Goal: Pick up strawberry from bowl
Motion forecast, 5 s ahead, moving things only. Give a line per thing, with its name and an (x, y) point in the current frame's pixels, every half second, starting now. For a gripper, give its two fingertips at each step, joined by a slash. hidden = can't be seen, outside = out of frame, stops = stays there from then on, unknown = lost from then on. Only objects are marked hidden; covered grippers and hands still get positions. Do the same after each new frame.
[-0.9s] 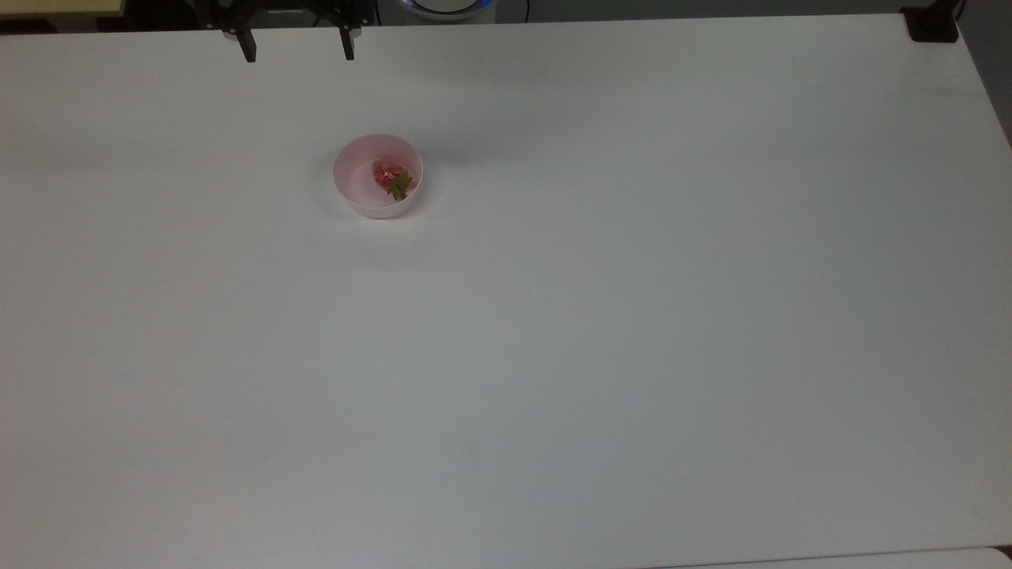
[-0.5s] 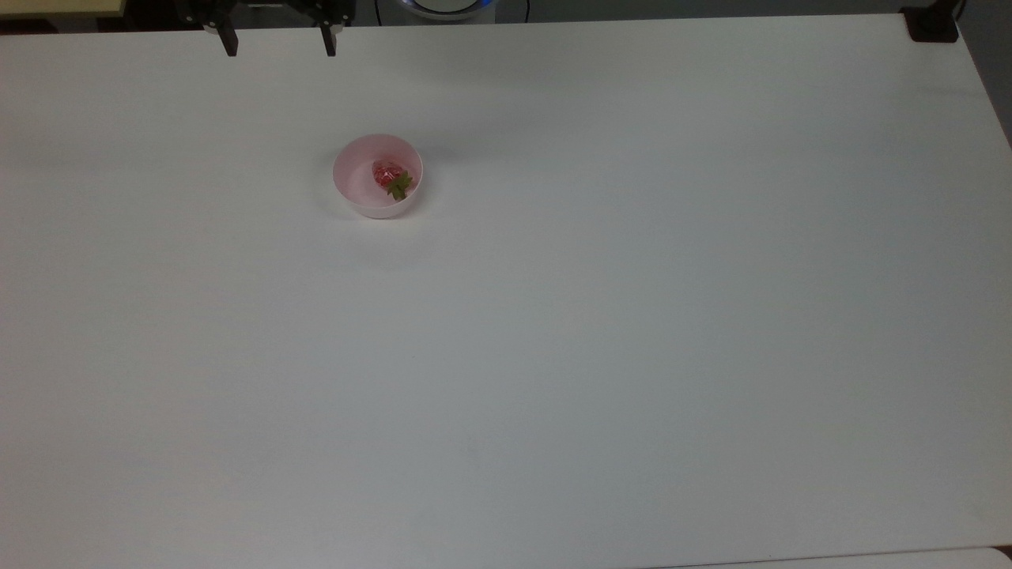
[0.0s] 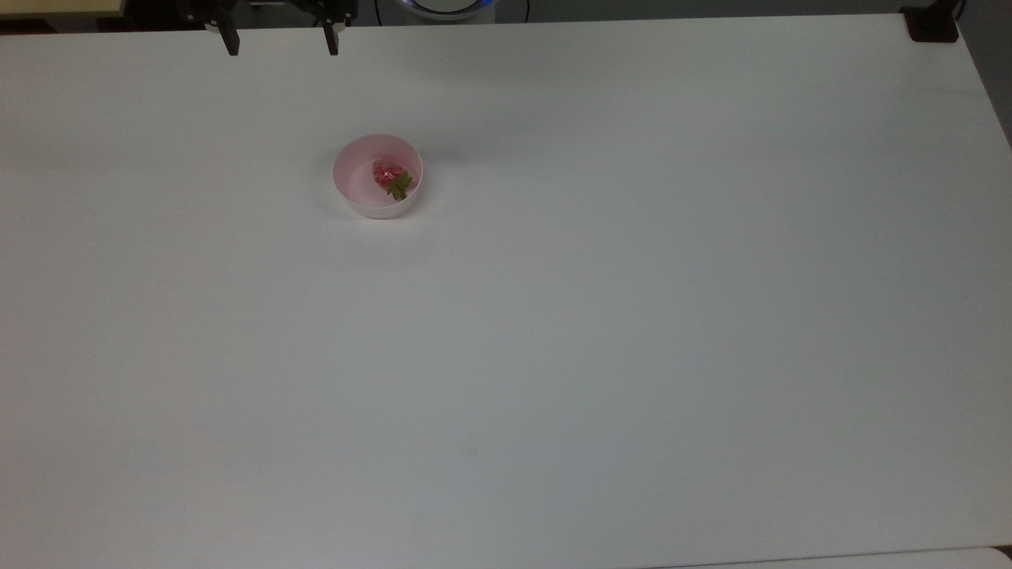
red strawberry with green leaves: (392, 179) (392, 179) (392, 179) (392, 179) (392, 179) (392, 179) (392, 179) (381, 177) (364, 180) (333, 168) (234, 164)
gripper: (240, 48)/(328, 48) (276, 84)/(360, 79) (327, 136)/(395, 118) (322, 163)/(380, 143) (337, 186)/(390, 164) (343, 187)/(393, 165) (350, 188)/(396, 167) (360, 187)/(386, 174) (355, 187)/(380, 176) (320, 164)/(348, 154) (223, 156)/(252, 147)

